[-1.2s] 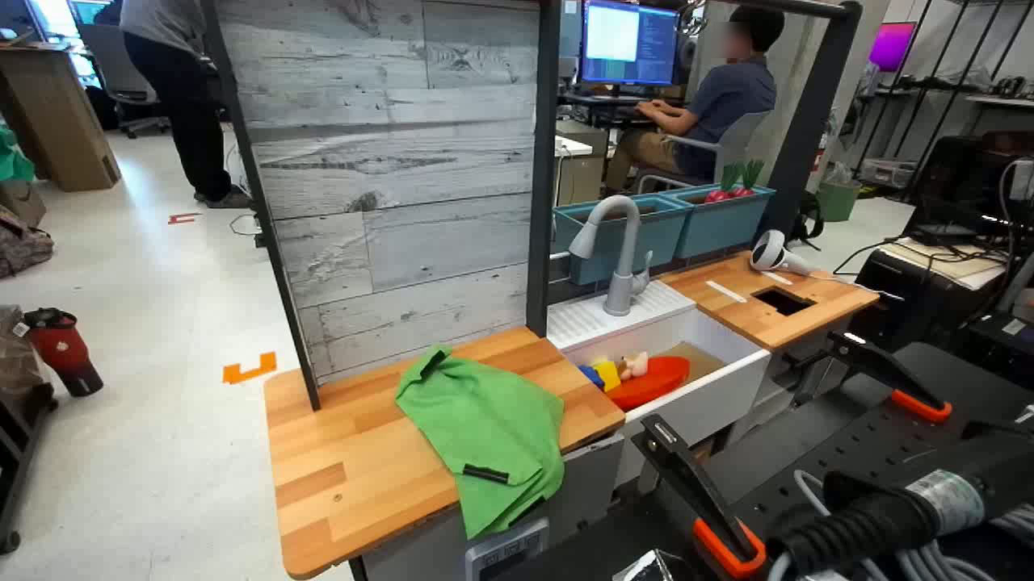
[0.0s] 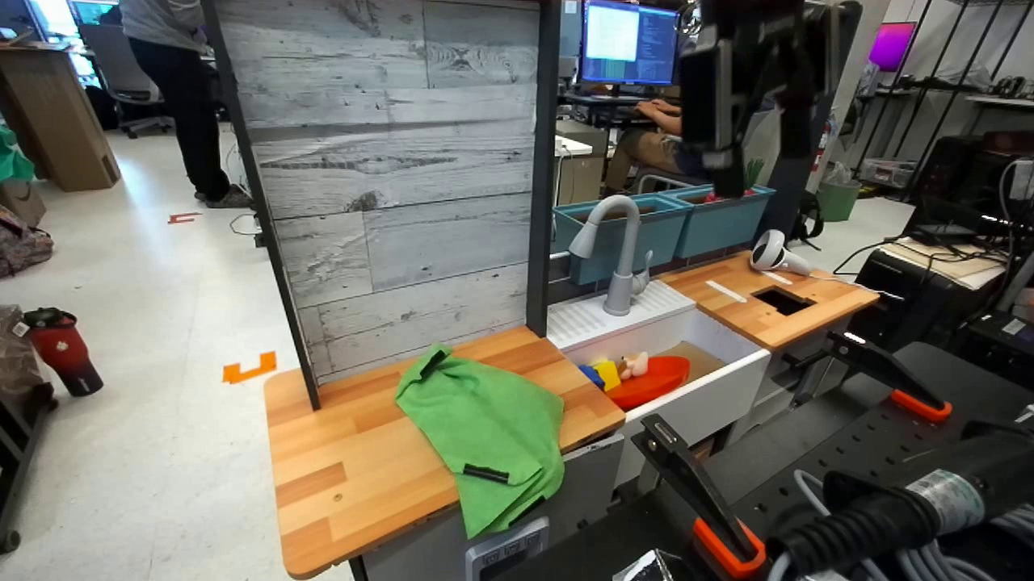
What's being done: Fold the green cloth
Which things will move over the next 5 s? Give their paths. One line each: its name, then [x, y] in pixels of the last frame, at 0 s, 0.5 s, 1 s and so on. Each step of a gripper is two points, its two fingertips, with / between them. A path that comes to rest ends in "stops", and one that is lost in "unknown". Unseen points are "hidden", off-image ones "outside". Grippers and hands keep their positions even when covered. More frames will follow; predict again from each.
green cloth: [489, 432] [489, 432] [489, 432] [489, 432] [489, 432] [481, 436] [466, 443] [446, 448] [453, 429] [473, 399] [494, 397]
gripper: [792, 163]/[731, 201] [734, 273]/[677, 320] [708, 295]/[653, 341] [599, 390]/[544, 443] [493, 446]/[427, 495] [460, 458]/[410, 490] [433, 470]/[422, 477] [418, 457]/[410, 462] [404, 358]/[395, 362] [480, 335]/[472, 338] [540, 361]/[533, 363]

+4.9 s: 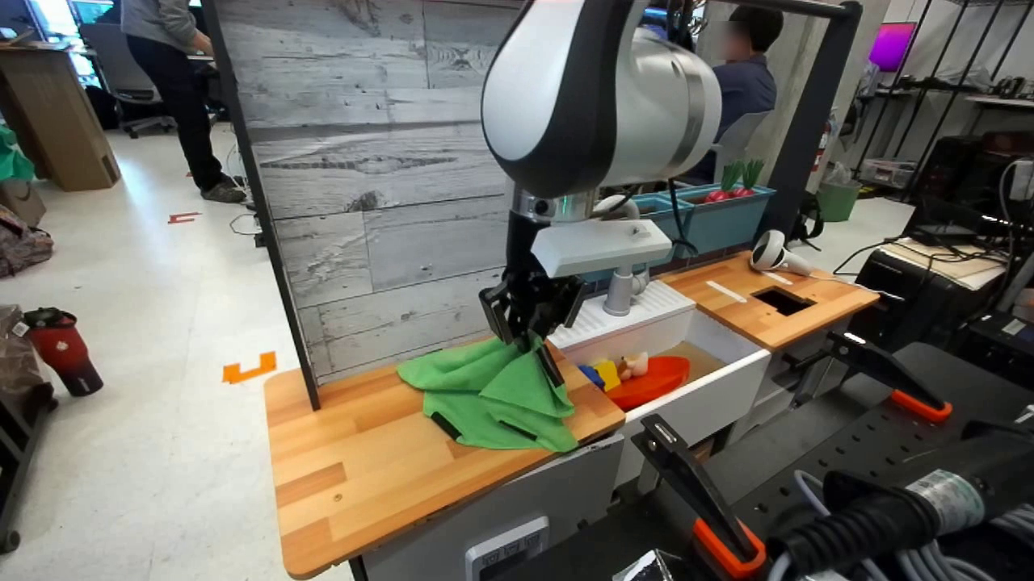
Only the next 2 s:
gripper: [531, 354]/[524, 356] [537, 378]/[531, 380] [517, 402]/[510, 405] [518, 385]/[479, 399] [526, 334]/[461, 354]

